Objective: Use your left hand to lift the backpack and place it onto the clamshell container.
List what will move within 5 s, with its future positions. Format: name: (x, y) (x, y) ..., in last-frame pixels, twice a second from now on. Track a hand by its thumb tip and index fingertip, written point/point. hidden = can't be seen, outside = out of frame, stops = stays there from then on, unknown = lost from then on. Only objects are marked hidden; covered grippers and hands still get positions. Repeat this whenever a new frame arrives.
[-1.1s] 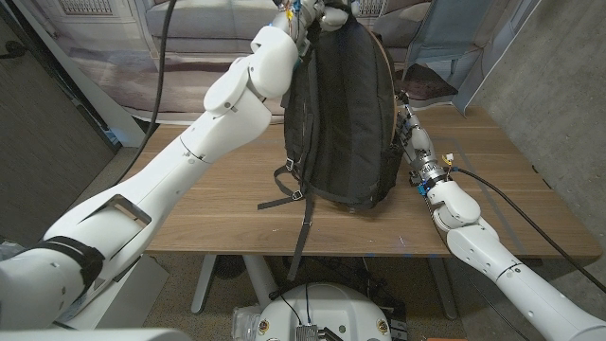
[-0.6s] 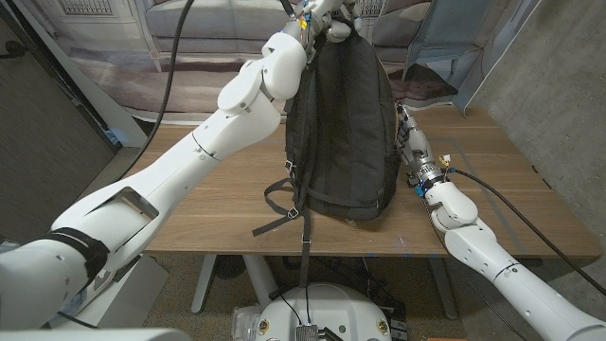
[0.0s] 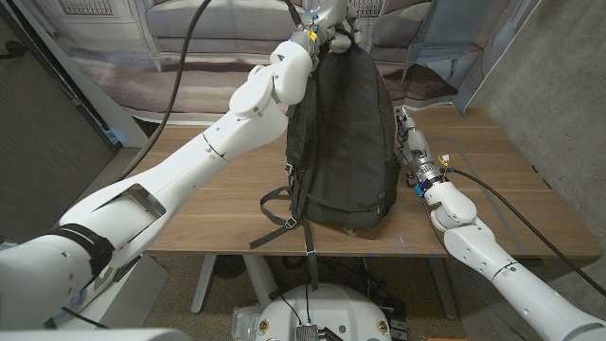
black backpack: (342, 138) (340, 148) (339, 154) (338, 157) (337, 160) stops
left robot hand: (351, 39)/(357, 33) (349, 52)/(354, 47) (346, 60)/(351, 56) (343, 66)/(348, 62) (343, 73)/(347, 68) (344, 80)/(348, 75) (344, 85)/(348, 80) (343, 90)/(347, 84) stops

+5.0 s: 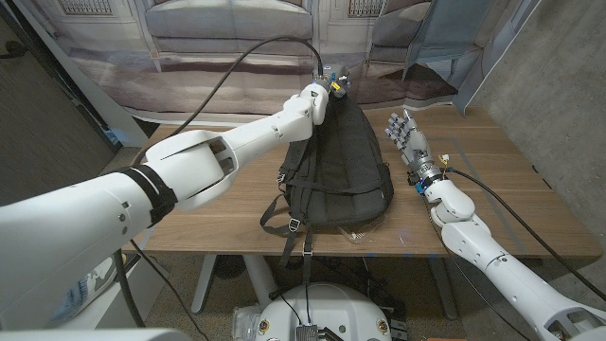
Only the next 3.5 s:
left robot hand: (345, 92)/(348, 82) (350, 91)/(349, 75) (356, 91)/(353, 73) (360, 91)/(359, 69) (363, 92)/(362, 67) (364, 91)/(363, 66) (363, 87)/(361, 66) (363, 84)/(360, 66)

